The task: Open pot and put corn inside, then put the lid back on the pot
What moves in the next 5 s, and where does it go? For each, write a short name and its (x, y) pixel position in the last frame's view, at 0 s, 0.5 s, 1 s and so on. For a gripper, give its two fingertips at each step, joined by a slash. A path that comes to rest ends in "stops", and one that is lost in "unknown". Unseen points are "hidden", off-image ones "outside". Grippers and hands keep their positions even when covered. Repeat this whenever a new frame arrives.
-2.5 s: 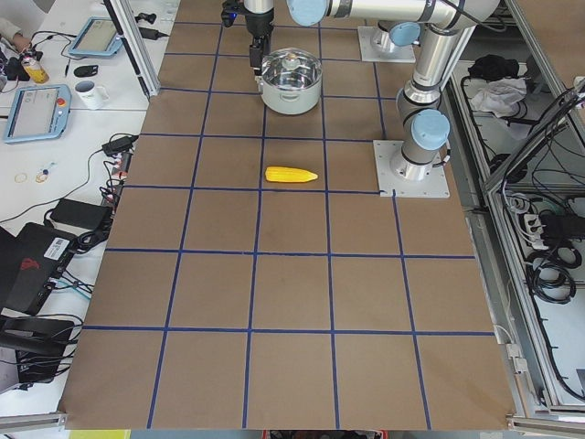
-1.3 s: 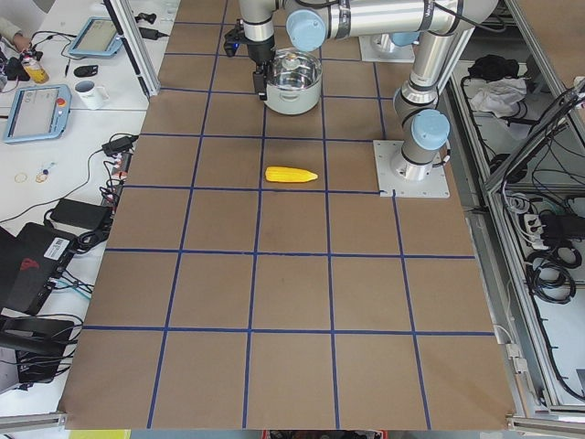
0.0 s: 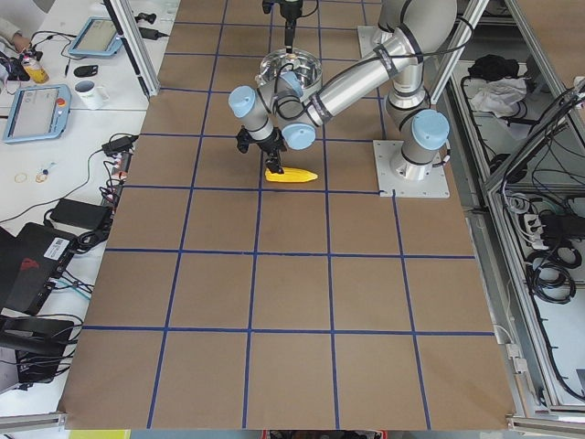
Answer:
yellow corn cob: (291, 175) (291, 175) (291, 175) (292, 172) (298, 163) (296, 150) (289, 134) (288, 127) (288, 120) (287, 114) (289, 90)
robot's left gripper: (283, 172)/(285, 152) (279, 182)/(282, 161) (279, 184)/(281, 164) (280, 184)/(281, 166) (287, 171)/(286, 161) (286, 153)/(285, 146) (279, 133)/(278, 127) (278, 126)/(277, 120) (278, 126)/(277, 119) (278, 119)/(277, 113) (278, 95)/(277, 88)
robot's right gripper: (287, 51)/(290, 37) (290, 63)/(292, 48) (291, 68)/(292, 53) (291, 67)/(292, 57) (288, 65)/(289, 55) (286, 64)/(287, 54) (286, 64)/(288, 55) (287, 64)/(288, 56) (284, 59)/(285, 52) (283, 28)/(284, 21) outside

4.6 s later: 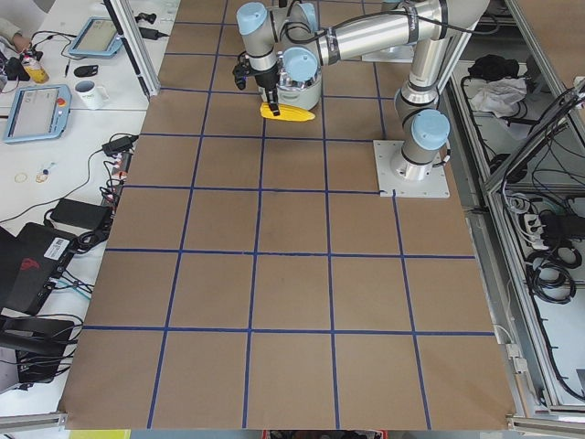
yellow corn cob: (287, 112) (289, 83) (292, 63) (297, 64) (296, 69) (293, 76) (290, 82) stops
robot's left gripper: (278, 116)/(277, 110) (278, 87)/(277, 80) (284, 62)/(283, 55) (289, 66)/(289, 59) (289, 69)/(290, 62) (286, 72)/(287, 61) (272, 66)/(276, 49) (249, 70)/(255, 54) (245, 76)/(249, 59) (256, 79)/(259, 62) (262, 88)/(265, 71)
robot's right gripper: (282, 19)/(283, 12) outside outside outside outside outside outside outside (287, 29)/(287, 21) (284, 49)/(284, 41) (283, 59)/(284, 51)

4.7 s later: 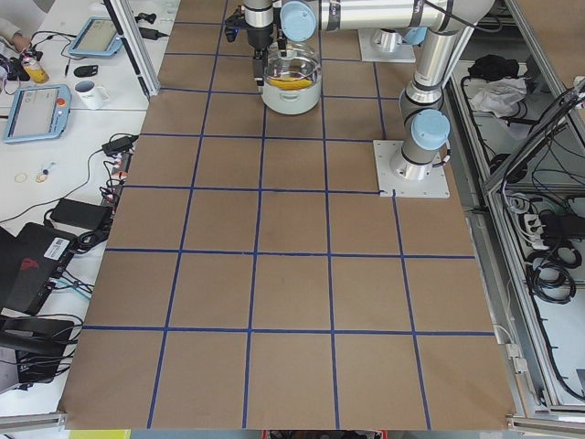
robot's right gripper: (283, 55)/(284, 47) (285, 61)/(286, 53) (286, 62)/(287, 54) (285, 62)/(286, 54) (284, 62)/(285, 55) (285, 63)/(286, 55) (285, 65)/(287, 55) (284, 60)/(286, 48) (284, 51)/(286, 38) (281, 23)/(285, 9) outside

